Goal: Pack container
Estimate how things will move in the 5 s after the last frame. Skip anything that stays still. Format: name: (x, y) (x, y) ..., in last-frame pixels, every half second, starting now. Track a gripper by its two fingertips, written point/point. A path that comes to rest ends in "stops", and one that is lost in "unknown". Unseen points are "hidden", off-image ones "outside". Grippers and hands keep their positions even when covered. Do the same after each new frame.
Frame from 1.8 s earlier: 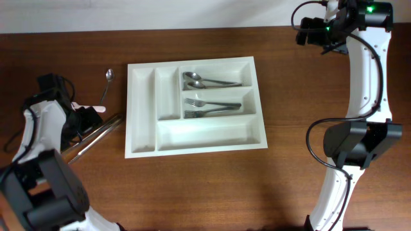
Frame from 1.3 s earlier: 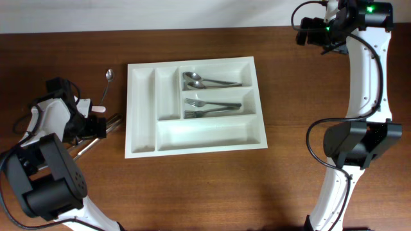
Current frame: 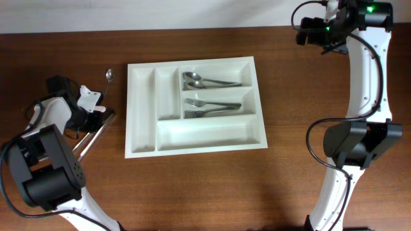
metal tongs: (92, 139) (101, 137) (100, 130) (108, 95) (132, 94) (141, 100) (144, 105) (146, 109) stops
pale pink plastic knife: (80, 107) (49, 103) stops
left gripper: (98, 127)/(105, 117) (100, 121)/(109, 120) (100, 113)/(108, 113) (103, 76)/(111, 76) (126, 75)/(135, 74) (125, 76)/(135, 76) (111, 72)/(120, 71) (101, 69)/(109, 69) (102, 73)/(112, 73) (104, 77)/(114, 77) (105, 77)/(111, 78)

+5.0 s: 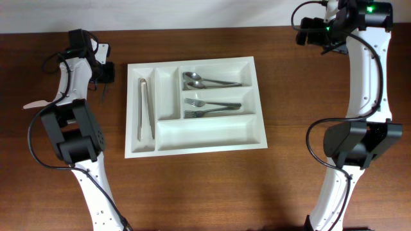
small metal spoon: (105, 83) (106, 78) (109, 71) (111, 64) (131, 63) (157, 68) (170, 80) (191, 88) (211, 96) (214, 103) (206, 105)
left gripper: (105, 77)/(110, 78) (105, 76)/(110, 77) (107, 69)/(112, 69) (110, 60)/(115, 61) (130, 57)/(136, 58) (156, 62)/(161, 63) (168, 74)/(174, 75) (191, 84)/(194, 88) (210, 94)/(213, 99) (214, 100)/(217, 106) (205, 102)/(208, 108)

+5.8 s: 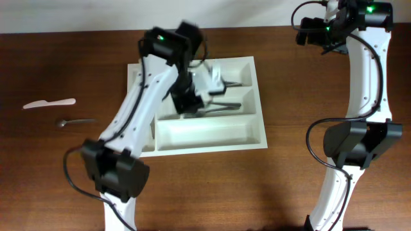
small metal spoon: (194, 107) (198, 129) (196, 141) stops
left gripper: (192, 105)/(194, 111) (195, 127)/(196, 132) (198, 130)/(198, 140) (196, 104)/(196, 114) (134, 88)/(140, 89) (93, 93)/(102, 84) (78, 118)/(86, 101) (73, 132)/(78, 114) (72, 131)/(75, 117) (72, 127)/(73, 117) (72, 125)/(73, 118)

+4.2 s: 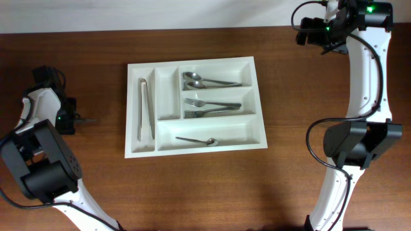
small metal spoon: (74, 122) (74, 122) (74, 122) (79, 119) hidden hidden hidden hidden hidden (210, 133) (201, 136)
left gripper: (71, 129)/(74, 116) (72, 125)/(73, 118) (72, 124)/(73, 119) (77, 121)/(78, 116) (96, 98)/(98, 94) (116, 75)/(119, 72) (136, 62)/(140, 59) (162, 86)/(165, 86) (188, 110)/(190, 113) (207, 130)/(208, 136) (202, 132)/(201, 140)

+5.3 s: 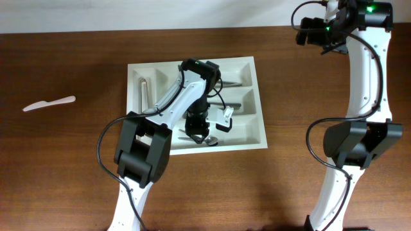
left gripper: (204, 131)/(201, 142) (209, 102)/(208, 113) (157, 81)/(163, 85) (110, 65)/(124, 61) (71, 89)/(77, 70) (63, 109)/(66, 87) (63, 112)/(65, 90) (64, 112)/(67, 91) (67, 113)/(69, 93) (64, 114)/(67, 96) (50, 115)/(56, 103)

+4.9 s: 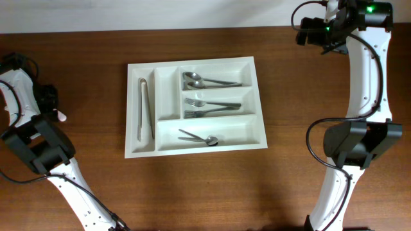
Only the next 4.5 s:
pale pink plastic knife: (45, 103) (44, 113) (44, 118) (44, 115) (61, 93) (81, 69) (103, 61) (143, 57) (167, 54) (164, 48)
left gripper: (50, 114)/(57, 103) (52, 118)/(56, 107) (52, 120)/(55, 110) (52, 119)/(54, 111) (66, 99)/(70, 93) (83, 78)/(89, 73) (103, 69)/(110, 65) (141, 67)/(148, 65) (164, 65)/(171, 64) (161, 60)/(168, 60)

